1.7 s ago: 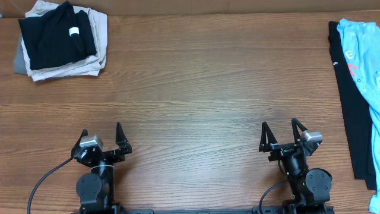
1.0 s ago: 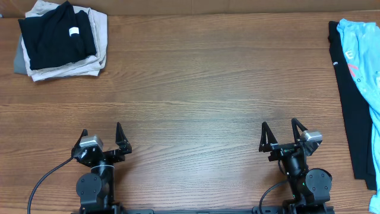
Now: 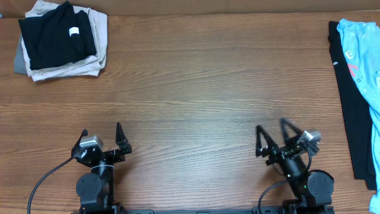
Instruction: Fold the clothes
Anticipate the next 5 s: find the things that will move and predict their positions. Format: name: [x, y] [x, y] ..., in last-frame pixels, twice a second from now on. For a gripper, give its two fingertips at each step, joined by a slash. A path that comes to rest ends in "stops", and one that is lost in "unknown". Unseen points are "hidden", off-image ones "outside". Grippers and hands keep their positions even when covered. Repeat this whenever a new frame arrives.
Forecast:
light blue printed T-shirt: [368, 71] [368, 71] [368, 71] [368, 71] [368, 71] [368, 71] [368, 71] [369, 71] [323, 62] [246, 49] [174, 63]
robot's right gripper: [257, 126]/[279, 119] [262, 134]/[270, 119] [293, 59]/[324, 63] [332, 21]/[367, 31] [365, 51]/outside [363, 69]/outside [361, 73]/[373, 80] [371, 73]/[371, 73] [379, 29]/[379, 29] [227, 16]/[227, 16] [175, 53]/[199, 46]

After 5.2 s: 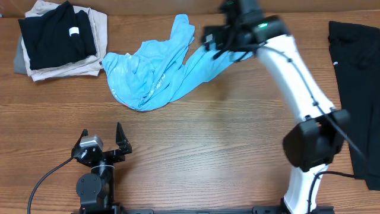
light blue printed T-shirt: [167, 69] [167, 69] [167, 69] [167, 69] [167, 69] [167, 69] [167, 69] [169, 70] [183, 72] [209, 75] [227, 80]
robot's right gripper: [208, 40]/[234, 42] [223, 22]/[247, 28] [205, 43]/[227, 46] [214, 45]/[232, 48] [220, 47]/[232, 48] [227, 45]/[235, 46] [230, 46]/[233, 46] [240, 54]/[241, 54] [275, 55]/[275, 55] [317, 62]/[317, 62] [332, 65]/[333, 65]

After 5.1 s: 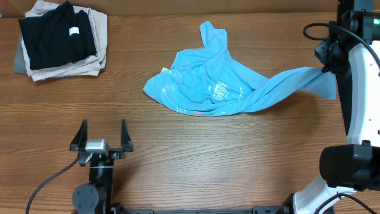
light blue printed T-shirt: [229, 81] [228, 82] [228, 82] [228, 82] [228, 82] [228, 82] [228, 82] [228, 82] [228, 82] [229, 80] [230, 73]
robot's left gripper: [88, 119]/[123, 120] [115, 96]/[148, 116] [148, 65]/[170, 74] [197, 62]/[222, 70] [190, 74]/[216, 76] [190, 80]/[215, 84] [193, 80]/[211, 83] [196, 81]/[208, 82] [202, 82]/[202, 82] [186, 62]/[186, 62] [152, 53]/[152, 53]
robot's right gripper: [330, 66]/[330, 66] [318, 67]/[318, 67] [315, 66]/[315, 66] [315, 66]/[315, 67] [315, 68]/[315, 68] [315, 68]/[315, 68] [315, 69]/[315, 69] [315, 70]/[315, 70] [315, 70]/[315, 70] [315, 69]/[315, 69] [322, 64]/[322, 64]

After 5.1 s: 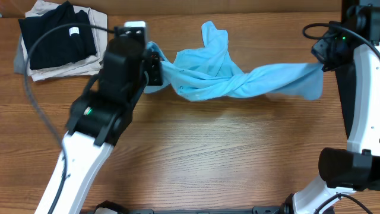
light blue printed T-shirt: [230, 73] [217, 88] [211, 95] [210, 95] [210, 95] [210, 95] [210, 95] [210, 95] [213, 91] [223, 81] [219, 100]
robot's left gripper: [148, 53]/[148, 53] [139, 87]/[139, 87] [151, 99]/[151, 99] [152, 101]/[152, 101] [152, 99]/[152, 99] [152, 98]/[153, 98] [153, 96]/[153, 96] [153, 96]/[154, 96] [149, 92]/[150, 92] [123, 77]/[123, 77] [88, 98]/[88, 98]
robot's right gripper: [324, 62]/[324, 62] [306, 73]/[325, 86] [281, 69]/[304, 83] [229, 74]/[251, 83] [236, 80]/[253, 87] [237, 80]/[252, 86] [240, 84]/[251, 89] [253, 88]/[254, 88] [272, 82]/[272, 82] [322, 65]/[322, 66] [347, 79]/[347, 79]

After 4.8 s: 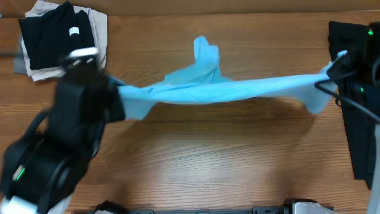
light blue printed T-shirt: [221, 86] [217, 130] [217, 93] [226, 85] [222, 88] [208, 102] [210, 107] stops
robot's left gripper: [101, 87]/[102, 87] [107, 116]/[107, 116] [138, 47]/[138, 47] [74, 7]/[75, 6] [129, 93]/[129, 93] [132, 126]/[153, 124] [139, 119]/[159, 117] [142, 129]/[157, 127] [150, 133]/[150, 133] [147, 132]/[147, 132] [147, 132]/[147, 132]
robot's right gripper: [344, 72]/[344, 72] [333, 88]/[333, 88] [315, 35]/[315, 35] [369, 21]/[369, 22] [310, 91]/[310, 91] [299, 114]/[316, 127] [295, 100]/[321, 120] [291, 101]/[316, 121] [287, 101]/[312, 120] [269, 107]/[291, 122] [271, 122]/[292, 135]

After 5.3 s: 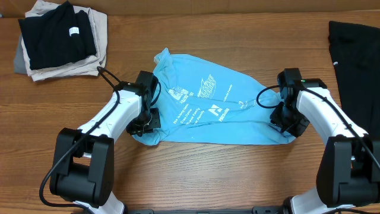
robot's left gripper: [147, 132]/[147, 132] [145, 134]/[145, 134] [141, 112]/[141, 112] [136, 123]/[150, 120] [143, 123]/[155, 121] [147, 123]/[154, 122] [150, 123]/[150, 123] [150, 125]/[150, 125] [150, 125]/[150, 125] [150, 125]/[150, 125] [144, 99]/[144, 99]
robot's right gripper: [282, 127]/[293, 133] [297, 135]/[297, 135] [312, 118]/[313, 118] [298, 131]/[321, 148] [282, 120]/[304, 137] [279, 104]/[300, 120] [276, 92]/[296, 105] [270, 94]/[287, 102] [277, 98]/[285, 102] [282, 101]/[283, 102] [303, 71]/[303, 71]

